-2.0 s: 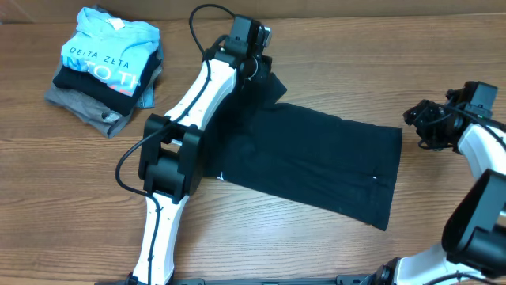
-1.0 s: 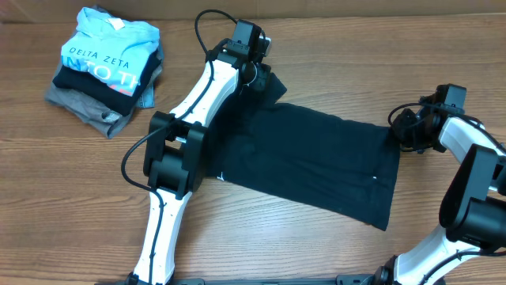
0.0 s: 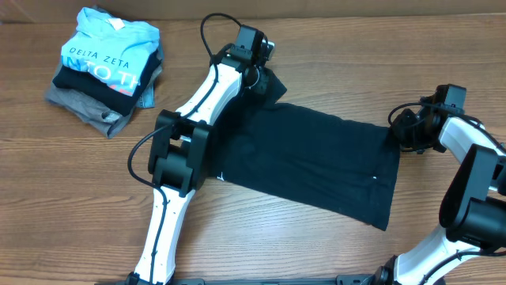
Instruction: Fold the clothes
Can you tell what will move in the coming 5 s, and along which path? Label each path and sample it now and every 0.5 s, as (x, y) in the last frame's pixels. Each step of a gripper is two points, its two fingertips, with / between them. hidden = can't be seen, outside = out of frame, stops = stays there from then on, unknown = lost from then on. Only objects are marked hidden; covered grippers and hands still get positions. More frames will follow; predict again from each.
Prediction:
black shirt: (294, 152) (294, 152) (293, 154) (291, 156) (285, 163) (283, 168) stops
robot's left gripper: (258, 80)/(263, 82) (257, 78)/(257, 78) (240, 74)/(241, 74) (224, 101)/(224, 101) (215, 114)/(216, 114) (211, 145)/(212, 145) (202, 132)/(217, 137) (197, 127)/(212, 130) (168, 113)/(189, 116) stops
robot's right gripper: (391, 133)/(391, 133) (390, 133)/(391, 134) (396, 131)/(396, 131) (395, 149)/(395, 149) (396, 176)/(396, 176) (378, 189)/(397, 208) (378, 178)/(401, 202) (385, 182)/(407, 212) (369, 189)/(376, 201) (370, 188)/(380, 209) (376, 204)/(377, 205)

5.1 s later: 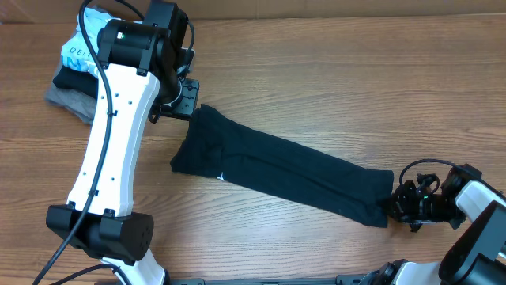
black shirt: (283, 168) (304, 170) (290, 166) (280, 165) (276, 165) (276, 165) (276, 165) (276, 165) (276, 165) (273, 167) (269, 170)
robot's left gripper: (168, 113)/(189, 116) (169, 113)/(188, 116) (169, 113)/(188, 116) (168, 113)/(189, 116) (167, 113)/(190, 116) (167, 111)/(195, 115) (190, 114)/(216, 116) (201, 135)/(222, 135) (184, 134)/(213, 132) (206, 155)/(234, 156) (230, 162)/(245, 163)
robot's right gripper: (377, 205)/(377, 206) (415, 192)/(415, 192) (384, 178)/(384, 178) (326, 165)/(326, 165) (299, 158)/(312, 165) (319, 166)/(326, 170) (308, 159)/(309, 160) (332, 173)/(334, 174) (336, 178)/(338, 179) stops

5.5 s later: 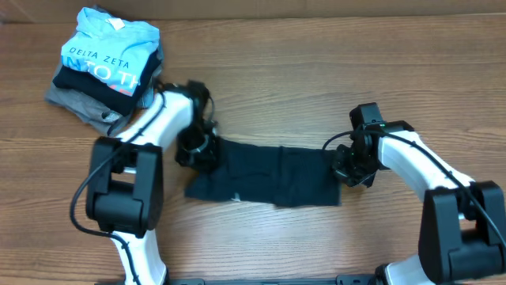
black shirt: (266, 173) (263, 168) (280, 174) (280, 174) (280, 174) (280, 174) (283, 173) (283, 173) (284, 173) stops
robot's left gripper: (209, 171)/(209, 171) (243, 151)/(243, 151) (286, 173)/(301, 179) (272, 166)/(289, 171) (224, 132)/(248, 134) (223, 132)/(249, 136) (222, 132)/(249, 136) (222, 131)/(249, 136) (221, 131)/(250, 136) (221, 130)/(251, 134) (222, 133)/(257, 138)
robot's right gripper: (337, 178)/(339, 179) (348, 169)/(353, 171) (367, 169)/(372, 172) (353, 160)/(362, 165) (302, 154)/(321, 157) (311, 157)/(315, 157) (324, 161)/(342, 164) (298, 185)/(312, 187) (303, 187)/(306, 188) (322, 175)/(326, 176) (332, 173)/(350, 178)

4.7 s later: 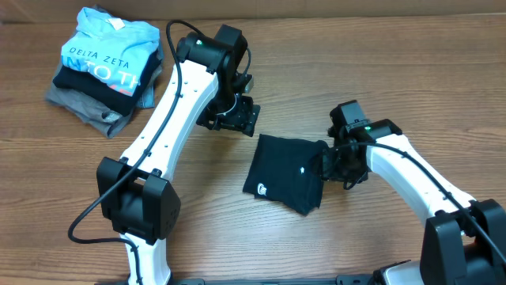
black shirt: (287, 172) (287, 172) (287, 172) (280, 167) (231, 111) (145, 38) (113, 48) stops
robot's left gripper: (221, 130)/(252, 135) (237, 148)/(271, 153) (256, 164)/(286, 164) (277, 174)/(278, 174) (237, 103)/(237, 102) (112, 33)/(115, 31) (50, 94)/(75, 62) (98, 77)/(145, 72) (100, 121)/(163, 127) (101, 117)/(164, 122) (103, 115)/(165, 120)
robot's right gripper: (322, 176)/(340, 177) (320, 167)/(337, 173) (316, 165)/(326, 169) (320, 168)/(326, 171) (329, 158)/(335, 160) (331, 164)/(336, 167) (332, 167)/(337, 169) (360, 118)/(382, 122) (378, 128)/(423, 131) (378, 136)/(424, 141) (385, 141)/(430, 144)

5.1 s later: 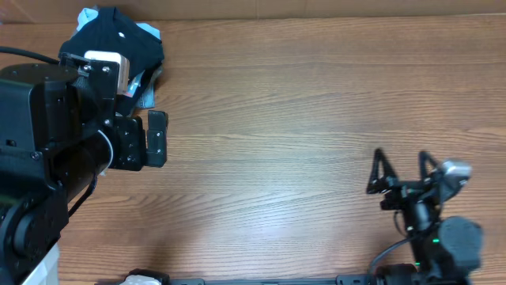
robot's left gripper: (103, 115)/(165, 120) (103, 115)/(165, 120) (103, 115)/(165, 120) (103, 115)/(165, 120) (86, 104)/(152, 108) (107, 156)/(158, 153) (130, 165)/(174, 166) (137, 168)/(179, 168) stops
robot's right gripper: (375, 152)/(417, 155) (361, 159)/(399, 157) (359, 161)/(395, 161) stops

